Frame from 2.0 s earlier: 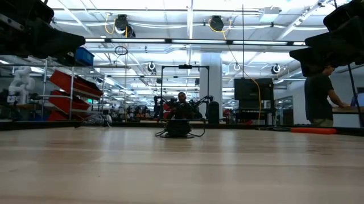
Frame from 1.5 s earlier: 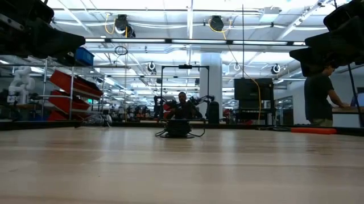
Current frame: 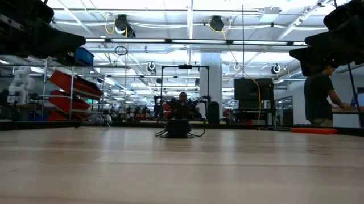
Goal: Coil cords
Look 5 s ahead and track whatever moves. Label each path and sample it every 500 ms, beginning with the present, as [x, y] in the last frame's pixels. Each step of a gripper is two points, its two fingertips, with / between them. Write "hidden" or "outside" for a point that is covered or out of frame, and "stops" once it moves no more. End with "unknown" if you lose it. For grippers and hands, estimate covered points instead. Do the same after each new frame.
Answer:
robot's left gripper: [83, 41]/[82, 41] [83, 41]/[83, 41] [82, 41]/[82, 41] [83, 40]/[83, 40] [83, 9]/[83, 9] outside outside outside [114, 4]/[114, 4] [125, 33]/[125, 33] [137, 53]/[137, 53]
robot's right gripper: [304, 43]/[290, 54] [300, 45]/[287, 55] [297, 48]/[288, 54] [292, 48]/[291, 48] outside outside outside outside [219, 51]/[219, 51] [217, 103]/[217, 103] [201, 107]/[198, 102]

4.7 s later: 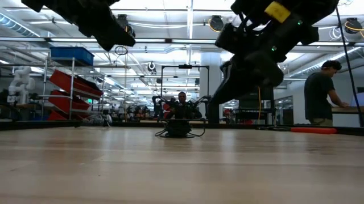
black cord spool: [179, 129] [179, 129] [177, 129] [172, 128] [168, 127] [167, 126] [159, 117] [164, 91] [166, 78] [165, 72] [165, 71]
black cord: [180, 130] [180, 130] [179, 130] [173, 129] [169, 129] [168, 127] [160, 120] [160, 95] [160, 83] [160, 80] [160, 79]
robot's left gripper: [132, 42]/[132, 42] [138, 54]/[138, 54] [144, 50]/[144, 50] [146, 54]/[146, 54] [146, 54]/[146, 54] [146, 57]/[146, 57] [151, 44]/[149, 42] [152, 45]/[149, 43] [153, 29]/[149, 26] [156, 51]/[155, 52] [158, 53]/[158, 55]
robot's right gripper: [211, 105]/[210, 104] [199, 114]/[194, 103] [194, 123]/[187, 109] [188, 131]/[182, 118] [183, 126]/[179, 117] [179, 119]/[179, 119] [168, 103]/[167, 103] [171, 72]/[171, 72] [179, 64]/[179, 64] [174, 60]/[174, 60] [173, 59]/[173, 59]

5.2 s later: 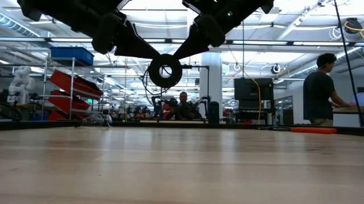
black cord spool: [165, 71] [166, 71] [167, 71] [164, 55] [154, 21] [149, 2] [149, 1] [149, 0] [149, 0] [150, 1] [152, 2]
black cord: [160, 79] [160, 79] [163, 79] [160, 63] [153, 31] [149, 17] [149, 16] [148, 15] [148, 15] [148, 17] [149, 20]
robot's left gripper: [158, 54]/[158, 56] [157, 59]/[157, 61] [158, 62]/[158, 62] [155, 50]/[155, 50] [142, 1]/[142, 1] outside outside outside outside outside outside
robot's right gripper: [173, 59]/[173, 59] [173, 58]/[173, 58] [173, 58]/[173, 58] [185, 39]/[185, 40] [187, 42]/[187, 43] [167, 24]/[169, 27] [168, 29]/[172, 32] [167, 30]/[170, 33] [168, 19]/[168, 18] [162, 34]/[163, 28] [159, 47]/[161, 43]

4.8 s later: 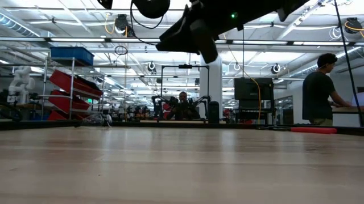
black cord: [148, 19] [149, 21] [149, 21] [149, 19] [149, 18] [149, 18] [148, 18] [147, 17] [147, 17] [144, 20] [141, 24]
robot's right gripper: [159, 47]/[161, 40] [163, 54]/[163, 54] [162, 56]/[163, 53] [160, 58]/[160, 58] [155, 51]/[156, 50] [154, 49]/[155, 48] [153, 47]/[153, 46] [152, 45]/[153, 44] [154, 45]/[154, 45] [164, 31]/[164, 31] outside

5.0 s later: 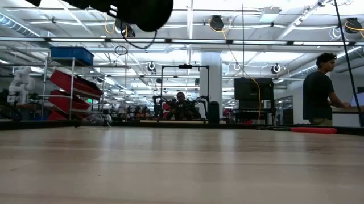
black cord: [141, 24] [143, 12] [129, 5] [138, 31] [142, 59] [62, 57] [54, 70] [78, 85] [75, 81] [69, 78] [66, 78]
robot's right gripper: outside outside [229, 6]/[229, 6] [210, 62]/[210, 62] [210, 59]/[210, 60] [174, 12]/[173, 20] outside outside outside/[100, 1] outside/[100, 7] outside/[104, 11]

